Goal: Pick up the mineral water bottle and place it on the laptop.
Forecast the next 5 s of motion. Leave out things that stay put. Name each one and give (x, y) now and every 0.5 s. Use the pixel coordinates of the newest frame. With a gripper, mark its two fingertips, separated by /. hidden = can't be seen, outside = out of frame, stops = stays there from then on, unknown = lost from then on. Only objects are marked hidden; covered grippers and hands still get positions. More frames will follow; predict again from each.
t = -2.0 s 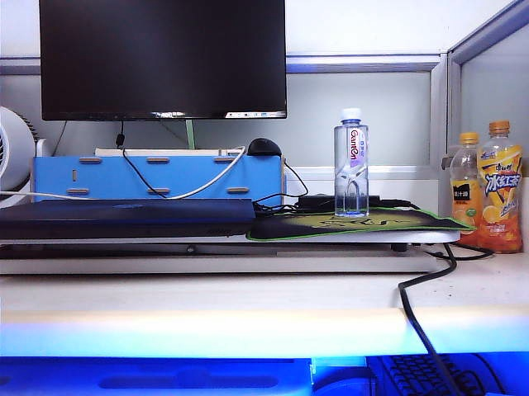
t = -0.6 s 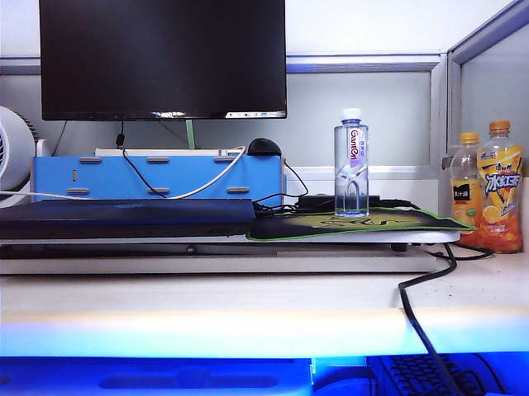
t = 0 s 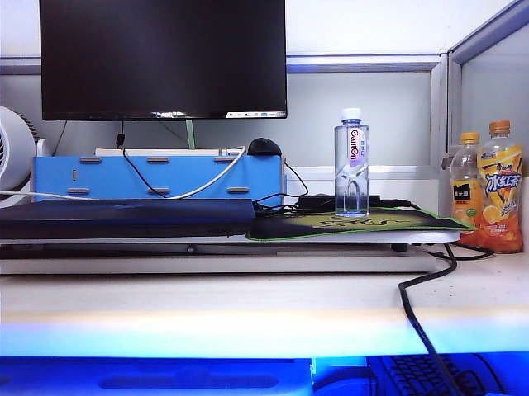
robot's right gripper: outside (420, 8)/(422, 12) outside/(411, 7) (387, 45)/(436, 70) (358, 99)/(409, 102) (332, 124)/(376, 122) (326, 149)/(368, 144) (333, 158)/(375, 152) (336, 164)/(378, 156) (341, 157)/(374, 151) (348, 155)/(364, 152)

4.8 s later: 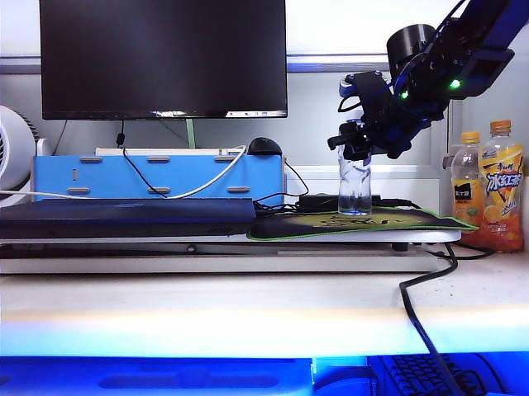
clear mineral water bottle: (355, 162) (357, 147) (333, 99) (269, 86) (221, 74) (183, 79) (169, 105) (166, 132) (164, 143) stops
robot's right gripper: (347, 156)/(365, 152) (349, 152)/(365, 149) (325, 88)/(340, 88) (263, 74)/(277, 78) (222, 59)/(237, 65) (180, 63)/(197, 69) (165, 91)/(183, 96) (161, 121)/(178, 125) (160, 130)/(177, 132) (145, 131)/(180, 133) (151, 93)/(187, 98)

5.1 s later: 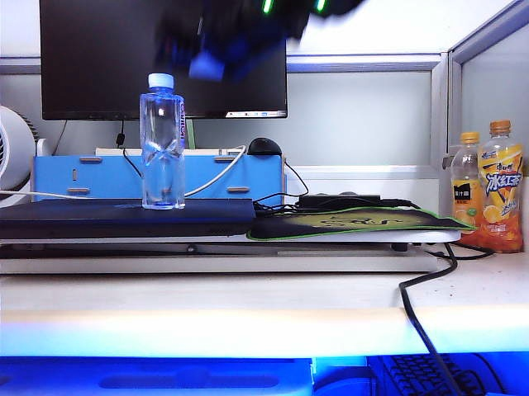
robot's right gripper: (156, 68)/(192, 74) outside outside outside outside outside outside outside outside outside outside

